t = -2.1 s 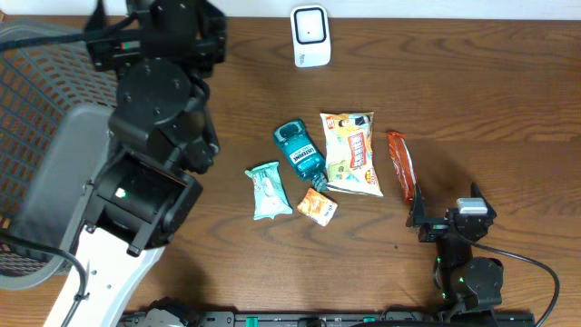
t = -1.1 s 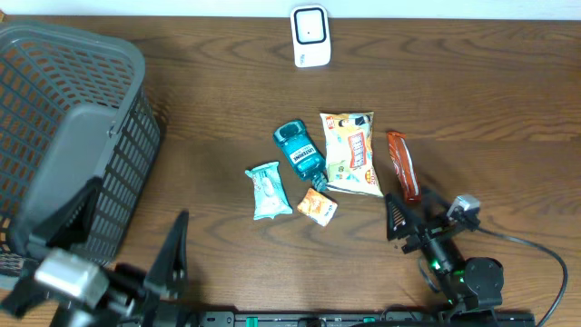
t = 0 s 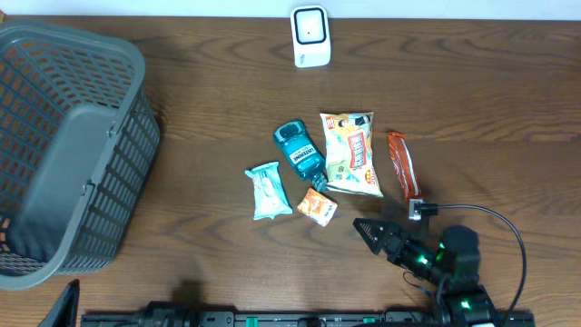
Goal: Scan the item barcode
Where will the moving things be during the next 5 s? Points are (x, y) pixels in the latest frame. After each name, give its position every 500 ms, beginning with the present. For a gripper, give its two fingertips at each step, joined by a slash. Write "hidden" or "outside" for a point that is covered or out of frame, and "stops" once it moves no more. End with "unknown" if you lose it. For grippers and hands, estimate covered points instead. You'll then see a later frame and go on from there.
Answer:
small orange packet: (317, 207) (317, 207) (314, 207) (311, 210) (311, 214) (308, 238) (313, 208) (319, 168) (333, 94) (323, 20) hidden
robot's left gripper: (77, 280)/(166, 309) (79, 279)/(167, 312) (81, 280)/(167, 314) (76, 289)/outside (56, 306)/outside outside/(101, 323) (41, 244)/(133, 250) (56, 229)/(143, 234) (98, 204)/(170, 209) (105, 204)/(175, 210) (106, 204)/(175, 210)
robot's right gripper: (356, 222)/(371, 232) (327, 203)/(350, 219) (324, 199)/(332, 208) (324, 208)/(324, 208) (324, 209)/(324, 209) (321, 243)/(321, 243) (317, 219)/(317, 219) (336, 165)/(336, 165) (352, 88)/(352, 88) (332, 16)/(332, 16) (321, 18)/(321, 18)

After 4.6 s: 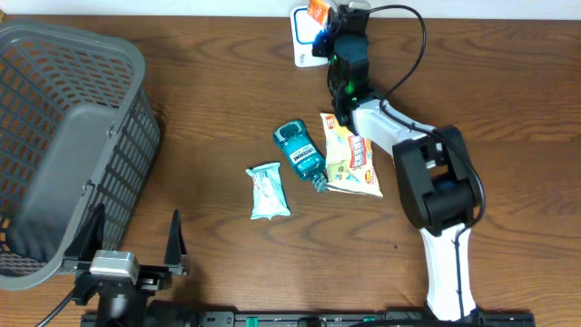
small orange packet: (321, 10) hidden hidden hidden hidden (578, 187) hidden hidden (578, 187) stops
robot's left gripper: (105, 204)/(175, 210) (106, 204)/(175, 210) (103, 203)/(174, 209) (105, 202)/(175, 208) (105, 202)/(174, 207) (142, 190)/(204, 205) (175, 186)/(227, 205) (182, 197)/(230, 215) (191, 238)/(234, 253) (191, 243)/(234, 257) (191, 243)/(234, 257)
robot's right gripper: (333, 10)/(333, 10) (321, 21)/(321, 21) (384, 22)/(384, 22) (571, 105)/(571, 105) outside (579, 109)/outside (476, 74)/(518, 102) (439, 132)/(439, 132) (411, 139)/(411, 139) (401, 161)/(401, 161) (395, 163)/(395, 163)

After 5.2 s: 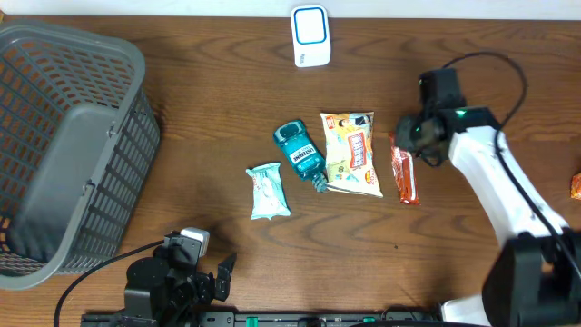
red snack bar: (404, 169) (404, 169) (393, 171) (393, 171) (393, 171) (393, 171) (394, 170) hidden hidden hidden (369, 201)
robot's right gripper: (411, 137)/(411, 137) (411, 156)/(411, 156) (399, 155)/(399, 155) (366, 168)/(406, 169) (364, 171)/(407, 171) (373, 159)/(415, 161) (395, 181)/(402, 181) (391, 153)/(391, 153) (371, 182)/(371, 182) (370, 209)/(376, 205) (345, 197)/(373, 186)

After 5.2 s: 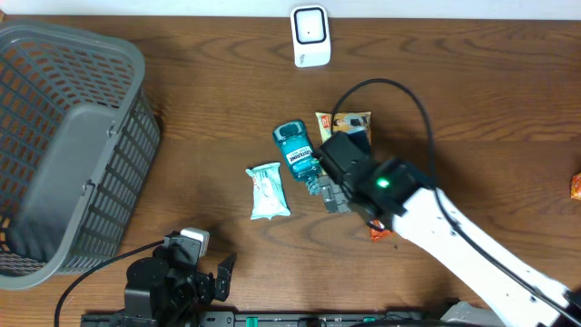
red snack bar: (369, 201) (369, 201) (369, 201) (369, 201) (369, 205) (370, 209) (373, 203) (360, 196) (345, 140) (340, 55) (333, 26)
robot's right gripper: (335, 186)/(383, 174) (360, 193)/(395, 189) (362, 194)/(389, 193) (360, 202)/(376, 202) (361, 214)/(377, 213) (370, 215)/(370, 215) (381, 201)/(381, 201) (361, 215)/(361, 215) (358, 151)/(358, 151) (357, 49)/(357, 49) (335, 18)/(335, 18)

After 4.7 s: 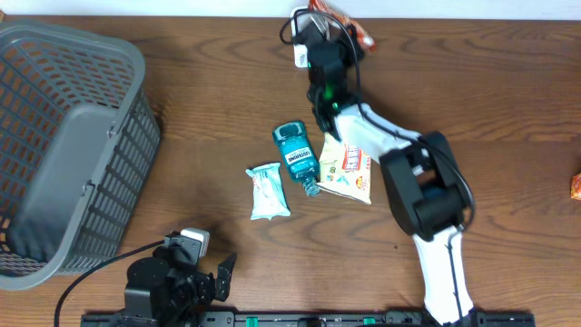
red snack bar: (343, 24) (326, 27) (340, 22) hidden hidden (572, 163) stops
yellow and white snack bag: (348, 155) (348, 155) (348, 155) (348, 155) (348, 155) (348, 155) (348, 155) (355, 158) (348, 161) (324, 164) (326, 174)
robot's right gripper: (350, 21)/(350, 21) (332, 29)/(332, 29) (344, 28)/(344, 28) (525, 33)/(525, 33) (579, 127)/outside (504, 36)/(546, 58) (313, 124)/(351, 125) (327, 155)/(359, 155) (335, 170)/(335, 170) (317, 163)/(317, 163) (313, 180)/(315, 178)

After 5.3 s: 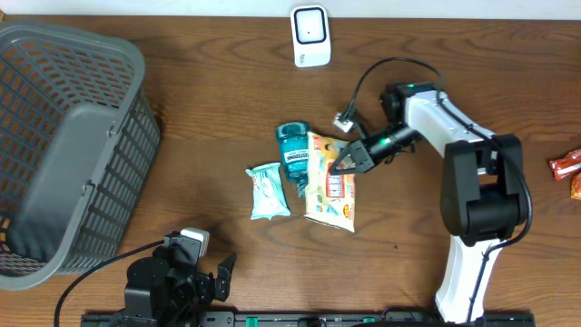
yellow and white snack bag: (331, 181) (334, 183) (334, 183) (340, 186) (346, 185) (348, 179) (323, 171) (324, 167) (331, 173) (338, 179) (356, 174)
robot's right gripper: (333, 171)/(333, 171) (340, 167)/(348, 166) (310, 175)/(354, 175) (320, 182)/(354, 187) (329, 190)/(362, 192) (335, 183)/(335, 183) (292, 172)/(292, 172) (320, 156)/(320, 156) (324, 173)/(327, 173) (338, 174)/(349, 175) (362, 163)/(386, 170)

